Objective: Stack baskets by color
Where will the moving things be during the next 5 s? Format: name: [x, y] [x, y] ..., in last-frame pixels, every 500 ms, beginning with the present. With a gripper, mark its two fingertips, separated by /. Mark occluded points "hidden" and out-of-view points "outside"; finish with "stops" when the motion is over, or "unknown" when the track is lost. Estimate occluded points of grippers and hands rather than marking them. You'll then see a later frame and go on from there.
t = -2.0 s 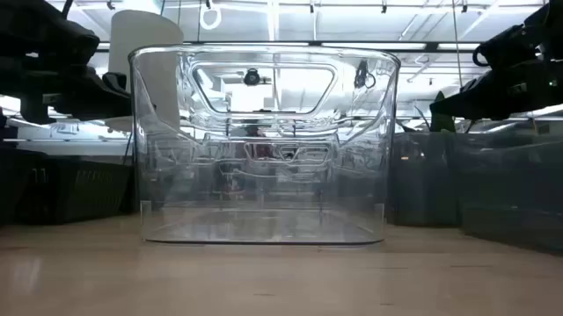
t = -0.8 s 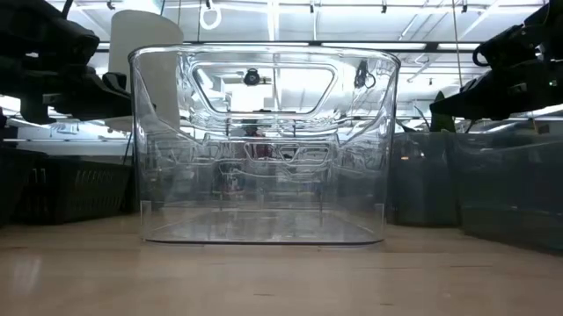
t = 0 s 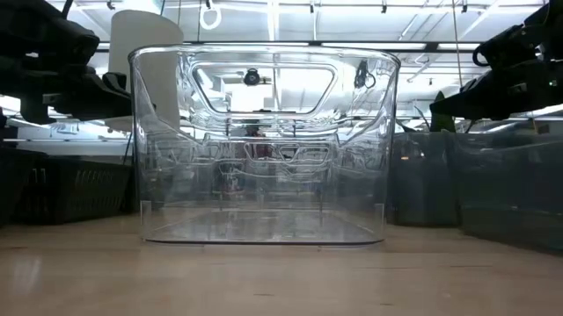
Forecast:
robot's left gripper: [151, 108]/[149, 108] [151, 108]/[149, 108] [151, 108]/[149, 108] [151, 108]/[149, 108] [153, 109]/[151, 109] [159, 75]/[158, 75] outside outside [144, 4]/[142, 1] [152, 21]/[151, 18] [155, 32]/[155, 29]
robot's right gripper: [429, 110]/[429, 110] [429, 110]/[429, 110] [429, 110]/[429, 110] [422, 66]/[422, 67] [424, 51]/[424, 52] [428, 30]/[427, 32] [388, 9]/[388, 10] outside [353, 13]/[353, 14] [332, 42]/[332, 44] [325, 41]/[326, 55]

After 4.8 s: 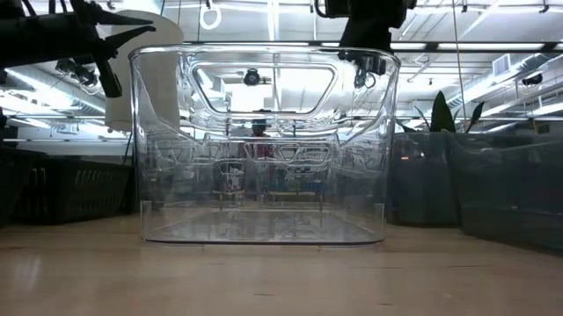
clear plastic bin: [264, 145] [264, 145] [264, 145] [264, 145] [264, 145] [264, 145] [264, 145] [264, 145] [265, 145] [275, 143] [278, 107]
robot's left gripper: [154, 28]/[154, 26] [156, 33]/[155, 30] [157, 39]/[157, 37] [159, 48]/[158, 45] [159, 58]/[159, 55] [161, 63]/[160, 60] stops
robot's right gripper: [339, 52]/[339, 58] [296, 3]/[298, 32] outside outside outside outside outside/[203, 16] [204, 60]/[216, 103] [252, 139]/[252, 149] [291, 177]/[289, 179] [290, 150]/[288, 152]

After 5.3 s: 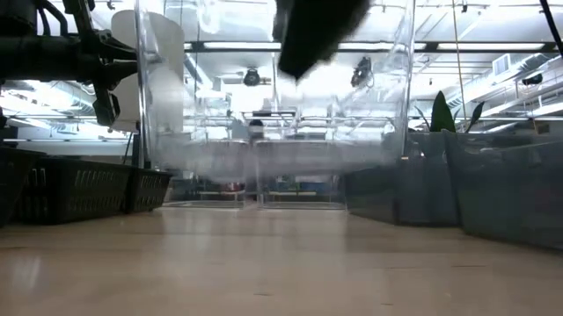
clear plastic bin: [275, 72] [275, 23] [283, 42] [293, 77] [304, 112] [310, 150] [311, 161] stops
robot's right gripper: [289, 68]/[287, 73] outside [288, 24]/[288, 26] [296, 61]/[296, 62] [307, 114]/[307, 115] [310, 126]/[310, 129] [309, 120]/[308, 127] [316, 109]/[317, 125] [300, 64]/[304, 85] [282, 63]/[283, 81] [230, 52]/[234, 67]

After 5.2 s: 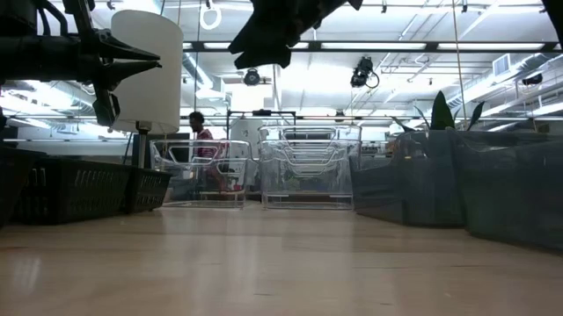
clear plastic bin: [201, 174] [201, 174] [201, 174] [201, 174] [201, 174] [201, 174] [201, 174] [202, 174] [203, 174] [207, 167] [213, 144]
robot's right gripper: [230, 51]/[234, 66] [225, 41]/[231, 60] [227, 45]/[232, 62] [231, 36]/[236, 56] outside/[236, 15] [183, 60]/[192, 74] [192, 125]/[199, 130] [196, 149]/[205, 155] [205, 156]/[210, 158] [211, 153]/[212, 154] [215, 110]/[215, 110]

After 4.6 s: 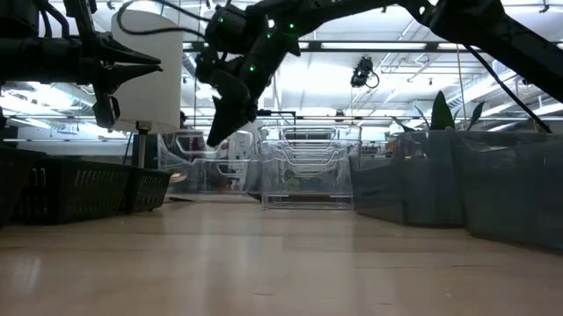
clear plastic bin: [208, 165] [214, 139] [245, 77] [289, 89] [317, 103] [320, 117] [319, 129] [319, 140] [318, 145] stops
gray translucent bin: [457, 179] [457, 179] [457, 179] [458, 179] [461, 179] [466, 179] stops
robot's right gripper: [210, 144]/[210, 144] [219, 105]/[219, 105] [249, 47]/[249, 47] [302, 65]/[303, 65] [331, 82]/[331, 82] [331, 91]/[331, 93] [332, 87]/[334, 95] [336, 79]/[340, 98] [350, 66]/[353, 90] [394, 95]/[393, 109] [414, 80]/[404, 98]

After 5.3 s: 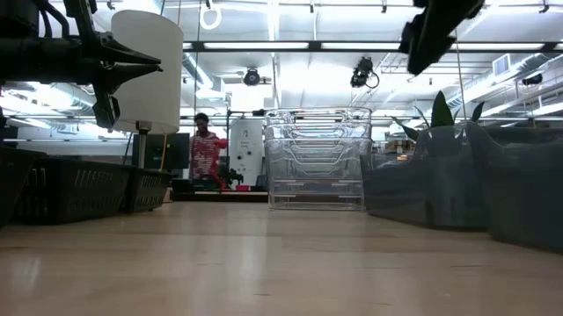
gray translucent bin: [529, 190] [529, 190] [529, 190] [529, 190] [529, 190] [528, 190] [527, 190] [525, 190] [519, 190] [504, 115] [493, 39]
robot's right gripper: [422, 51]/[410, 75] outside/[492, 1] outside outside outside outside outside outside outside outside outside

